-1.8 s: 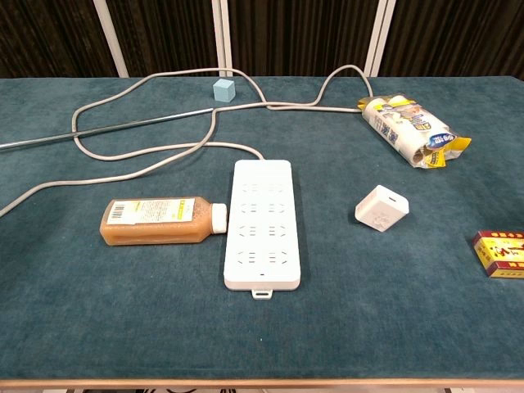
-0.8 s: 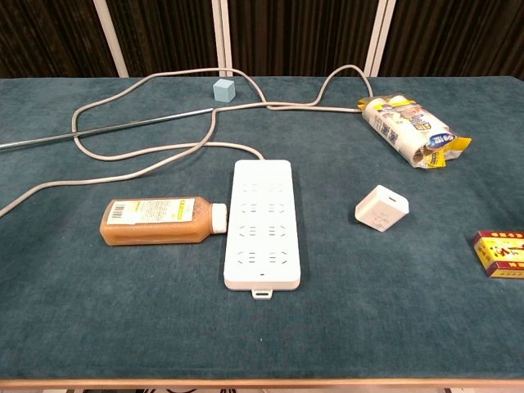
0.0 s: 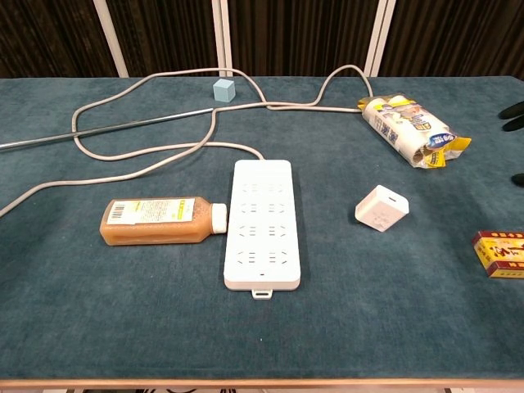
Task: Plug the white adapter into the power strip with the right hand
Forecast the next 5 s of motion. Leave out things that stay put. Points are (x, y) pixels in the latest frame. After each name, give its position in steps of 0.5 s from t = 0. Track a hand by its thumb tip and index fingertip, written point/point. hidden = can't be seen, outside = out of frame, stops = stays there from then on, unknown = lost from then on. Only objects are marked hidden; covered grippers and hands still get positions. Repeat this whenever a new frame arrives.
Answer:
white adapter: (382, 208) (382, 208) (382, 208) (382, 208) (381, 208) (381, 209) (382, 208) (382, 196) (353, 186) (313, 179) (305, 182)
right robot hand: (513, 179)/(499, 115) (419, 211)/(408, 156) (401, 218)/(395, 179) (383, 219)/(385, 188) (381, 221)/(384, 189) (373, 219)/(377, 188) (373, 215)/(379, 186) (373, 203)/(381, 174) (347, 197)/(341, 165) (305, 192)/(295, 160) (298, 194)/(292, 163)

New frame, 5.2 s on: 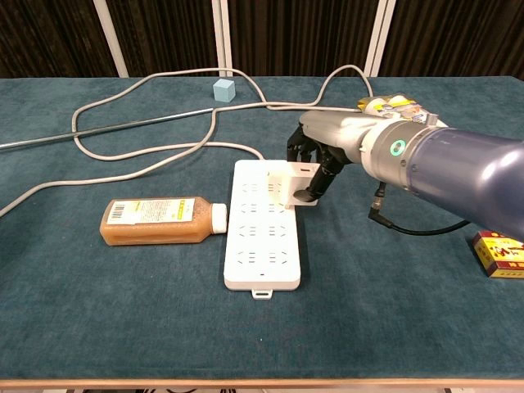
white adapter: (301, 183) (296, 182) (292, 185) (288, 186) (286, 187) (284, 190) (279, 191) (278, 193) stops
right robot hand: (296, 195)/(291, 164) (289, 193)/(285, 162) (286, 196)/(282, 165) (281, 197)/(278, 166) (280, 199)/(276, 167) (278, 201)/(275, 170) (271, 202)/(267, 171) (270, 205)/(266, 174) stops

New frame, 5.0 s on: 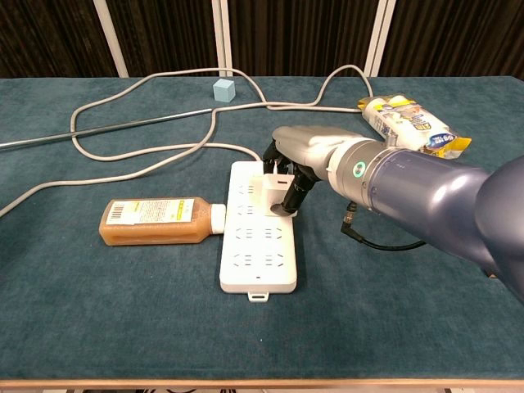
right robot hand: (272, 208)/(268, 175) (278, 211)/(266, 176) (294, 204)/(272, 163) (320, 181)/(296, 133) (341, 125)/(322, 117) (341, 88)/(330, 79) (325, 109)/(314, 104) (300, 131)/(288, 124) (280, 159)/(269, 153) (266, 177)/(257, 171) (266, 185)/(257, 180)

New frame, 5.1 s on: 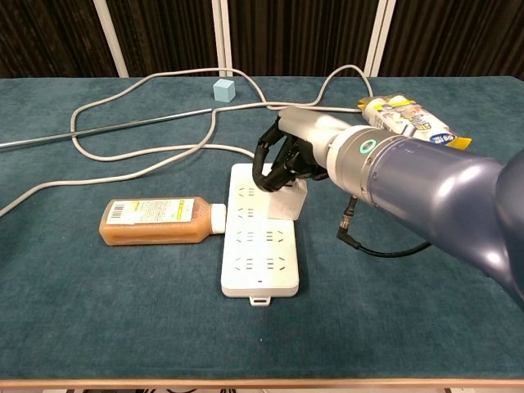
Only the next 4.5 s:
right robot hand: (267, 187)/(258, 181) (268, 196)/(259, 190) (266, 198)/(256, 192) (259, 197)/(250, 190) (257, 201)/(248, 194) (255, 205)/(246, 198) (254, 207)/(245, 200) (267, 156)/(258, 149) (348, 61)/(341, 46) outside

